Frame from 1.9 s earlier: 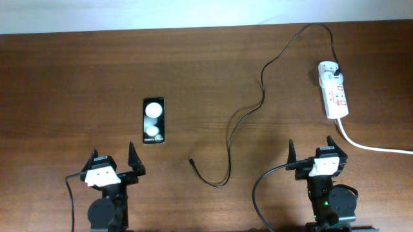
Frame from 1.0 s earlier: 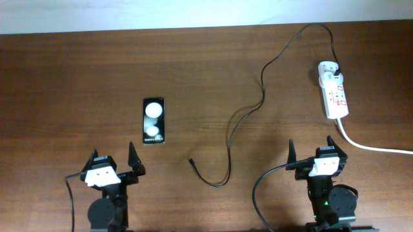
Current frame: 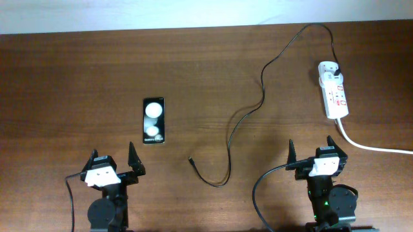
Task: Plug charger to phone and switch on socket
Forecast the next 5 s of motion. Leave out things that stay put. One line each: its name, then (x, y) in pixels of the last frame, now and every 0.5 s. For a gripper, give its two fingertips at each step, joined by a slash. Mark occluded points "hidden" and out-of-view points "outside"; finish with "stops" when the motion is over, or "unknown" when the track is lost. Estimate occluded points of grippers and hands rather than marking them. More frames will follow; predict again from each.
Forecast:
robot's left gripper: (97, 151)/(130, 143) (97, 151)/(130, 143) (97, 151)/(130, 143) (97, 151)/(130, 143) (97, 151)/(130, 143) (97, 151)/(130, 143) (99, 144)/(136, 144) (77, 111)/(123, 112) (128, 101)/(159, 100) (138, 114)/(165, 111) (138, 116)/(162, 114)

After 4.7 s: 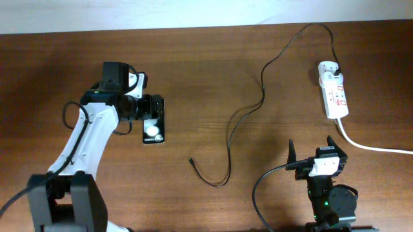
black smartphone: (154, 121) (154, 121) (154, 121) (154, 121) (154, 121) (156, 124) (166, 140) stops
robot's left gripper: (137, 111)/(162, 109) (137, 120)/(160, 117) (141, 111)/(165, 109) (139, 112)/(166, 109) (142, 114)/(166, 112) (143, 121)/(166, 119) (157, 143)/(183, 142) (158, 133)/(186, 133) (159, 130)/(186, 129) stops

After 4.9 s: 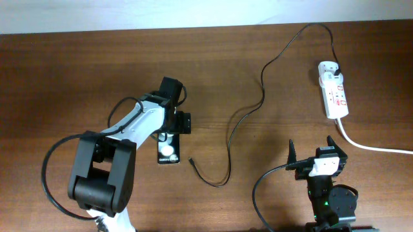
robot's left gripper: (158, 129)/(186, 128) (158, 129)/(186, 128) (158, 129)/(186, 128) (158, 129)/(186, 128) (158, 129)/(186, 128) (158, 129)/(186, 128) (158, 129)/(186, 128) (153, 131)/(181, 131) (156, 140)/(184, 137) stops

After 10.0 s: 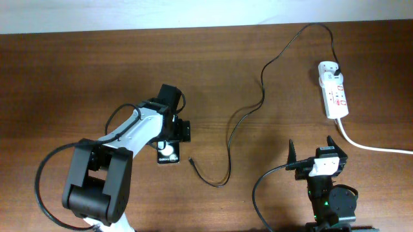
black smartphone: (168, 140) (168, 140) (168, 140) (168, 140) (170, 139) (175, 124) (178, 110) stops
robot's left gripper: (157, 139)/(185, 137) (157, 139)/(185, 137) (158, 141)/(184, 139) (159, 140)/(184, 137) (161, 139)/(182, 137) (170, 128)/(184, 121) (175, 111)/(182, 107) stops
robot's right gripper: (291, 141)/(327, 137) (291, 141)/(327, 137) (291, 141)/(327, 137) (291, 141)/(327, 137) (291, 141)/(327, 137) (291, 141)/(327, 137) (291, 141)/(327, 137) (289, 141)/(324, 137) (276, 148)/(304, 140) (268, 104)/(295, 101) (230, 120)/(253, 116)

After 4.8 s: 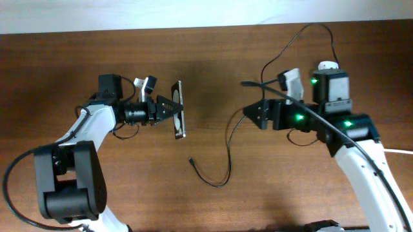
black smartphone: (178, 110) (178, 110) (178, 110) (178, 110) (182, 111) (185, 111) (185, 111) (186, 111) (188, 112) (192, 114) (197, 117)
robot's left gripper: (175, 112)/(182, 107) (175, 112)/(182, 107) (175, 112)/(182, 107) (175, 112)/(182, 107) (175, 112)/(182, 108) (181, 113)/(188, 109) (181, 113)/(188, 109) (181, 113)/(188, 109) (181, 113)/(188, 109) (187, 114)/(194, 112) (194, 115)/(202, 115)
robot's right gripper: (245, 110)/(265, 109) (223, 120)/(250, 118) (221, 121)/(247, 119) (219, 121)/(245, 120) (208, 122)/(234, 120) (183, 129)/(209, 126) (188, 132)/(213, 130) (186, 108)/(210, 115) (193, 87)/(212, 102) (194, 98)/(210, 111) (201, 104)/(207, 110)

